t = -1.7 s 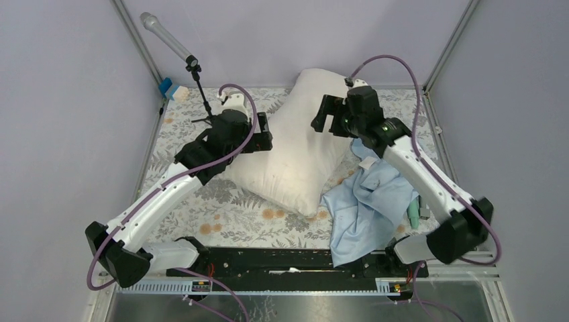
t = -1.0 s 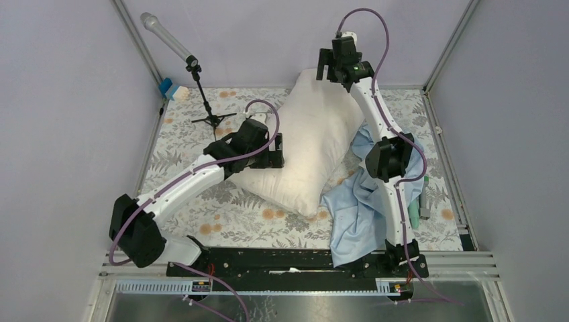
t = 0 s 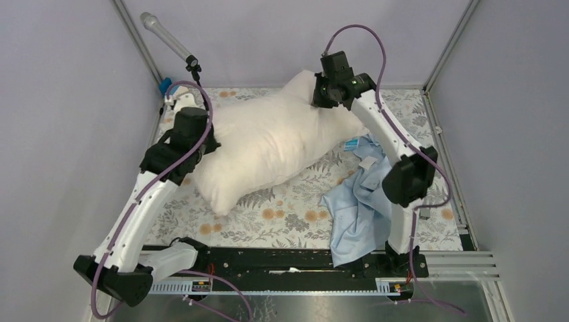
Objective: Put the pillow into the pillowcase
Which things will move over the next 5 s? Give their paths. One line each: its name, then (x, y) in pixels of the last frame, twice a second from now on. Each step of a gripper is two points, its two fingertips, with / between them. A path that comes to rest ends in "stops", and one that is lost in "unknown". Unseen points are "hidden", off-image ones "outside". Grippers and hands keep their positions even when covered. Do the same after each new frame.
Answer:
white pillow: (270, 141) (222, 172) (203, 187) stops
light blue pillowcase: (372, 194) (372, 194) (372, 194) (372, 194) (372, 194) (372, 194) (372, 194) (370, 174) (346, 150) (357, 129) (354, 124)
robot's left gripper: (211, 138)/(212, 138) (163, 144)/(164, 144) (147, 152)/(173, 136) (207, 136)/(234, 130) (288, 161)/(312, 166) (302, 173)/(326, 179) (308, 178)/(331, 184) (305, 152)/(329, 156) (302, 127)/(324, 132) (289, 137)/(311, 151) (286, 117)/(301, 139)
robot's right gripper: (313, 105)/(313, 105) (271, 153)/(271, 153) (223, 175)/(240, 172) (278, 127)/(303, 128) (356, 116)/(380, 125) (356, 120)/(378, 124) (368, 131)/(370, 131) (366, 80)/(366, 80) (363, 51)/(363, 51) (374, 23)/(374, 23) (370, 23)/(370, 23)

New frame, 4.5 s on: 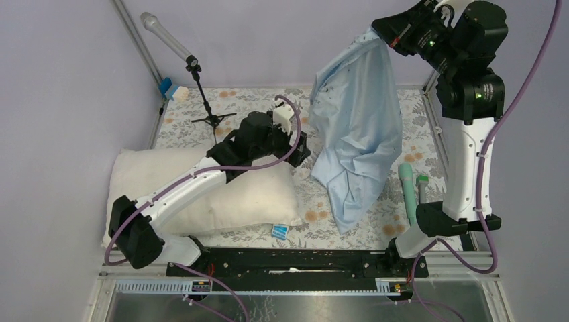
light blue pillowcase: (357, 127) (354, 124) (354, 121) (355, 115) (353, 91) (397, 62) (342, 117) (319, 174) stops
robot's left gripper: (289, 137)/(310, 151) (287, 116)/(302, 139) (308, 117)/(316, 140) (327, 134)/(327, 134) (362, 39)/(362, 39) (408, 56)/(408, 56) (281, 95)/(281, 95) (246, 140)/(246, 140) (250, 140)/(250, 140) (252, 140)/(252, 140) (258, 141)/(258, 141)
robot's right gripper: (374, 22)/(374, 22) (370, 23)/(370, 23) (377, 21)/(377, 21) (382, 6)/(382, 6) outside outside (293, 9)/(293, 9) (280, 98)/(300, 108) (355, 144)/(376, 158) (355, 167)/(374, 181) (360, 166)/(379, 181)

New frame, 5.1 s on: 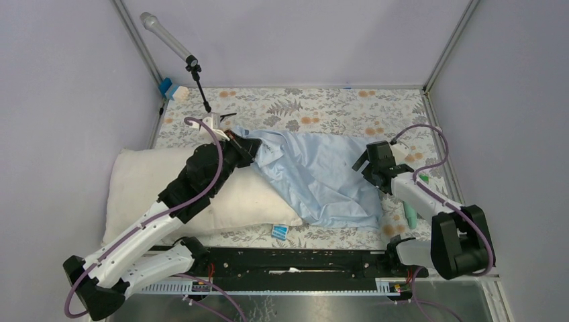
white pillow: (201, 189) (201, 189) (201, 189) (201, 189) (201, 189) (201, 189) (200, 189) (198, 187) (199, 191) (222, 195) (240, 191)
light blue pillowcase: (321, 174) (334, 167) (362, 153) (372, 160) (370, 167) (369, 168) (369, 168) (368, 168) (369, 168) (375, 165) (377, 164)
robot's left gripper: (260, 140)/(260, 140) (286, 141)/(286, 141) (330, 165)/(330, 165) (341, 191)/(349, 191) (296, 154)/(320, 155) (258, 159)/(284, 160) (265, 163)/(265, 163) (251, 157)/(252, 157) (263, 165)/(263, 165) (293, 181)/(294, 181) (314, 168)/(314, 168)
robot's right gripper: (359, 168)/(379, 182) (374, 143)/(374, 143) (418, 96)/(418, 96) (431, 87)/(444, 93) (365, 106)/(390, 113) (320, 153)/(342, 156) (305, 159)/(323, 159) (296, 160)/(304, 159) (306, 155)/(306, 155) (312, 143)/(312, 143) (318, 145)/(318, 145)

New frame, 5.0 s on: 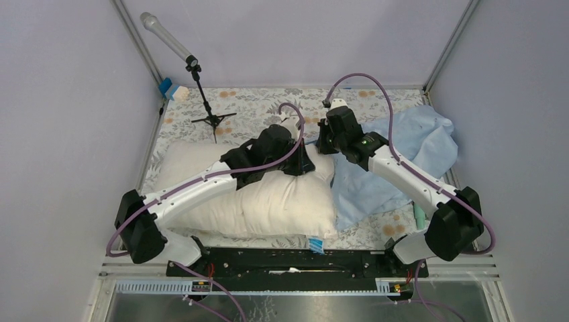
white pillow: (241, 190) (242, 186) (242, 184) (244, 185) (242, 183) (232, 177) (231, 177) (231, 177) (235, 177) (240, 179) (240, 179)
robot's left gripper: (314, 167)/(315, 167) (310, 159)/(310, 159) (308, 155)/(313, 155) (310, 172)/(328, 186) (311, 190)/(318, 196) (302, 165)/(302, 165) (300, 165)/(300, 165) (302, 163)/(302, 163) (320, 166)/(320, 166) (327, 177)/(331, 178) (301, 173)/(312, 173)
robot's right gripper: (318, 145)/(318, 145) (318, 153)/(318, 153) (320, 168)/(343, 166) (339, 161)/(363, 164) (355, 164)/(380, 170) (345, 180)/(361, 182) (321, 183)/(333, 184) (324, 185)/(324, 185) (328, 176)/(328, 176) (321, 178)/(321, 178) (316, 154)/(326, 152)

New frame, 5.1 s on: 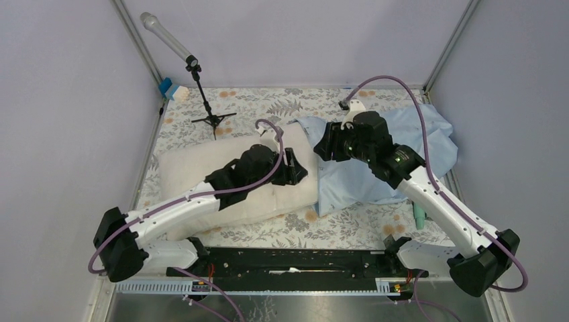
white pillow: (240, 179) (240, 179) (241, 180) (243, 182) (244, 182) (244, 182) (243, 179) (242, 175) (242, 173) (246, 170) (252, 167)
light blue pillowcase: (380, 157) (380, 157) (378, 159) (371, 164) (371, 165) (371, 163) (371, 153) (371, 142) (371, 142) (372, 145) (374, 157)
robot's left gripper: (293, 170)/(306, 171) (258, 151)/(280, 150) (275, 159)/(275, 159) (285, 159)/(285, 159) (269, 157)/(282, 157) (269, 186)/(293, 197) (289, 174)/(289, 174) (289, 163)/(290, 163) (290, 160)/(291, 160) (292, 147)/(293, 147) (294, 171)/(295, 170)
robot's right gripper: (315, 149)/(327, 147) (307, 150)/(321, 147) (320, 140)/(320, 140) (282, 142)/(282, 142) (283, 146)/(304, 144) (304, 160)/(329, 156) (317, 167)/(342, 164) (318, 178)/(340, 175) (331, 177)/(334, 177) (302, 163)/(302, 163) (290, 180)/(305, 174)

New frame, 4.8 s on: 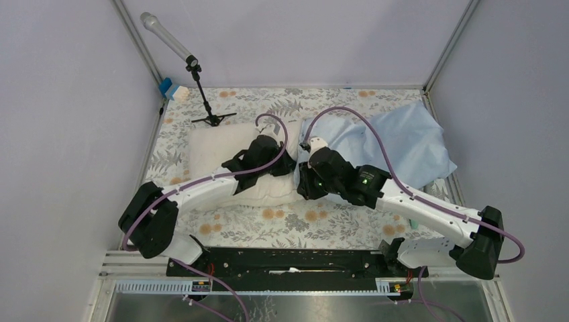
robot's left gripper: (296, 165)/(296, 165) (278, 170)/(288, 168) (284, 131)/(293, 129) (298, 166)/(298, 166) (300, 167)/(300, 167) (304, 172)/(304, 172) (304, 171)/(304, 171) (289, 170)/(302, 169) (250, 192)/(274, 191) (260, 192)/(265, 192) (271, 174)/(271, 174)
robot's right gripper: (298, 190)/(303, 188) (296, 125)/(314, 123) (309, 119)/(326, 120) (301, 135)/(319, 132) (313, 129)/(319, 128) (283, 126)/(283, 126) (289, 140)/(297, 139) (296, 138)/(323, 134) (301, 189)/(327, 182) (306, 202)/(331, 194) (304, 162)/(304, 162)

